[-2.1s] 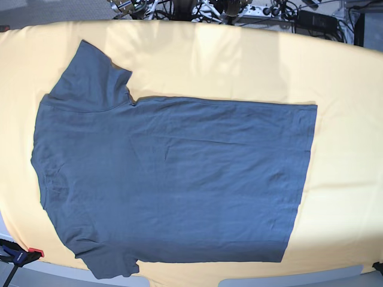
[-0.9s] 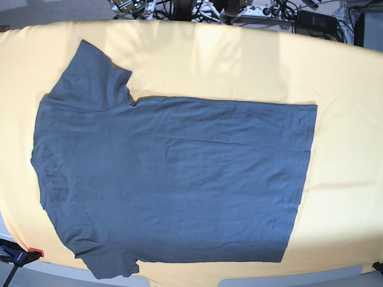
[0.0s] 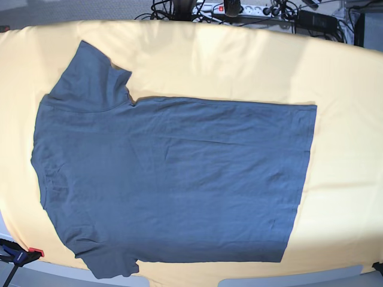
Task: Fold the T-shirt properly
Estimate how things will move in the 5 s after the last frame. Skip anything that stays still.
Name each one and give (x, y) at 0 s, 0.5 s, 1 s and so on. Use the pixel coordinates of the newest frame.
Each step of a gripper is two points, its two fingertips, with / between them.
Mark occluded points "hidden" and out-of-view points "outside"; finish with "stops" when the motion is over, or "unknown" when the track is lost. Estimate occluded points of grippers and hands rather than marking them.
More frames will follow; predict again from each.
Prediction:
blue T-shirt: (163, 170) (163, 170) (163, 170) (163, 170) (163, 170) (163, 170) (162, 171) (162, 171) (163, 171) (163, 165) (164, 154)
robot's left gripper: outside outside (306, 37)/(306, 37) (323, 89)/(321, 85) (321, 103)/(319, 83) (295, 117)/(294, 98) (290, 119)/(290, 118) (289, 119)/(289, 117) (289, 119)/(289, 117) (298, 115)/(298, 113) (305, 85)/(306, 83)
robot's right gripper: outside outside (58, 38)/(57, 38) (69, 74)/(68, 75) (72, 73)/(70, 73) (85, 63)/(84, 64) (110, 44)/(90, 60) (106, 48)/(87, 62) (89, 65)/(87, 67) (70, 68)/(68, 70) (69, 22)/(67, 24)

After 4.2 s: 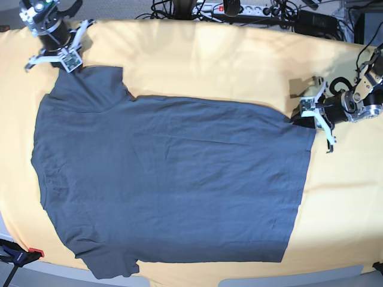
blue T-shirt: (163, 172) (164, 161) (165, 150) (166, 139) (165, 154) (162, 161) (162, 163) (162, 165) (163, 167) stops
robot's left gripper: (294, 118)/(294, 116) (300, 99)/(301, 98) (308, 71)/(308, 70) (298, 75)/(299, 74) (285, 112)/(285, 110) (285, 146)/(285, 144) (288, 152)/(287, 150) (288, 152)/(287, 150) (288, 152)/(287, 150) (291, 161)/(289, 136) (291, 127)/(293, 103)
robot's right gripper: (80, 71)/(78, 73) (69, 50)/(67, 52) (59, 21)/(57, 23) (62, 66)/(60, 68) (55, 116)/(53, 117) (70, 130)/(69, 132) (66, 148)/(64, 149) (58, 155)/(57, 156) (61, 171)/(59, 172) (76, 165)/(60, 180) (88, 114)/(75, 130)

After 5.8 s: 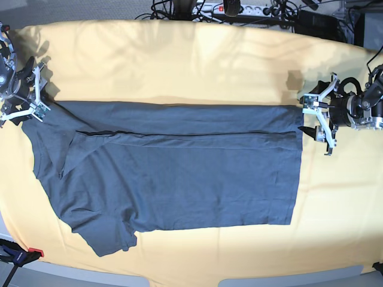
blue T-shirt: (160, 167) (160, 167) (160, 167) (160, 167) (160, 167) (160, 167) (160, 167) (161, 166) (163, 164) (165, 163) (166, 155)
robot's left gripper: (300, 128)/(302, 104) (298, 127)/(301, 104) (293, 126)/(294, 102) (293, 116)/(295, 93) (280, 123)/(281, 99) (292, 124)/(295, 102) (285, 128)/(286, 115) (297, 117)/(297, 116) (299, 117)/(299, 116) (304, 124)/(304, 122) (312, 117)/(312, 115)
robot's right gripper: (45, 87)/(34, 105) (39, 87)/(28, 104) (38, 91)/(28, 105) (38, 92)/(27, 106) (37, 93)/(26, 107) (37, 93)/(26, 107) (36, 94)/(25, 108) (36, 89)/(26, 104) (42, 92)/(32, 106) (49, 95)/(48, 97) (40, 83)/(39, 85)

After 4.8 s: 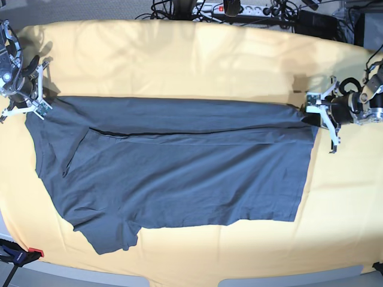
blue T-shirt: (165, 163) (169, 145) (169, 115) (169, 110) (169, 107) (169, 106) (169, 106) (169, 107) (170, 107) stops
robot's left gripper: (304, 120)/(304, 119) (315, 100)/(316, 98) (321, 66)/(321, 65) (316, 63)/(324, 45) (321, 106)/(324, 83) (354, 177)/(341, 168) (313, 169)/(301, 165) (290, 156)/(281, 154) (292, 164)/(292, 164) (295, 169)/(295, 169) (296, 170)/(296, 170)
robot's right gripper: (45, 91)/(44, 93) (40, 68)/(40, 70) (30, 43)/(30, 45) (28, 31)/(23, 47) (41, 61)/(34, 80) (15, 113)/(5, 131) (16, 113)/(4, 129) (22, 112)/(10, 128) (34, 153)/(12, 162) (62, 196)/(49, 194) (96, 196)/(79, 195)

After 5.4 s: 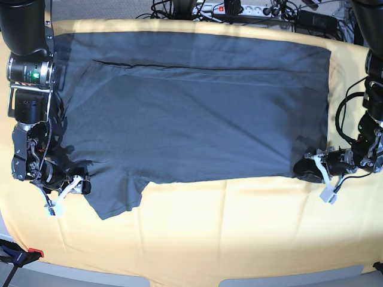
blue T-shirt: (172, 110) (173, 110) (173, 111) (176, 131) (177, 139) (178, 130) (178, 124) (178, 121) (175, 116) (170, 109) (166, 106)
robot's left gripper: (297, 170)/(296, 170) (296, 170)/(296, 170) (297, 171)/(296, 171) (298, 198)/(298, 197) (299, 204)/(298, 204) (310, 191)/(310, 190) (296, 183)/(296, 183) (314, 178)/(314, 178) (310, 154)/(310, 153) (320, 127)/(320, 127) (315, 94)/(308, 85)
robot's right gripper: (90, 193)/(72, 192) (107, 189)/(92, 190) (93, 196)/(92, 196) (85, 220)/(83, 220) (78, 226)/(77, 226) (75, 197)/(74, 198) (67, 183)/(66, 184) (65, 181)/(64, 182) (67, 171)/(66, 172) (64, 166)/(63, 167) (68, 149)/(57, 156)

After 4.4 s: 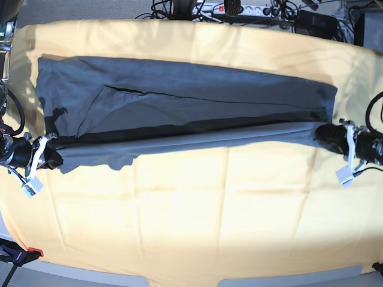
blue T-shirt: (171, 109) (167, 107) (165, 105) (165, 105) (166, 108) (168, 108) (168, 108) (168, 108) (167, 107) (154, 111) (130, 120)
robot's left gripper: (318, 132)/(318, 132) (313, 95)/(312, 93) (310, 97)/(302, 86) (308, 99)/(301, 88) (336, 133)/(323, 123) (328, 134)/(318, 125) (351, 163)/(340, 158) (355, 156)/(345, 154) stops
robot's right gripper: (63, 166)/(61, 167) (64, 153)/(63, 153) (85, 157)/(70, 167) (87, 150)/(69, 156) (81, 158)/(63, 164) (78, 153)/(62, 159) (51, 122)/(38, 122) (80, 117)/(71, 115) (82, 115)/(79, 115) (62, 127)/(61, 127) (33, 144)/(31, 144)

